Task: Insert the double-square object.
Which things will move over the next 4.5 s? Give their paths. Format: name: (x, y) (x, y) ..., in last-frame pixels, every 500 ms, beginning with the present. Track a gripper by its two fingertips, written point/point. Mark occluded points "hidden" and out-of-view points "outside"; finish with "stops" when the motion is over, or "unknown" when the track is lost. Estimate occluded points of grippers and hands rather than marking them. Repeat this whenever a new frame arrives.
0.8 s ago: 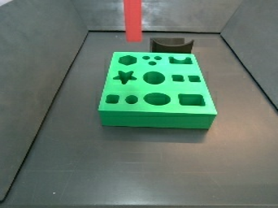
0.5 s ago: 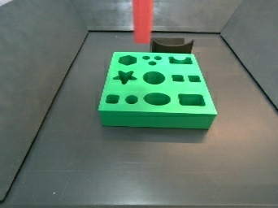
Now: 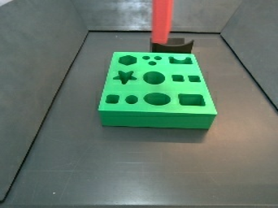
red double-square peg: (162, 1) (180, 0) (192, 3) (202, 8) (206, 21) (200, 31) (200, 41) (198, 43) (192, 51) (188, 58)
gripper: outside outside outside outside (217, 5)/(202, 2) (205, 24)/(196, 18) (206, 35)/(199, 27) (203, 36)/(200, 28) (194, 44)/(191, 36) (192, 55)/(188, 47)

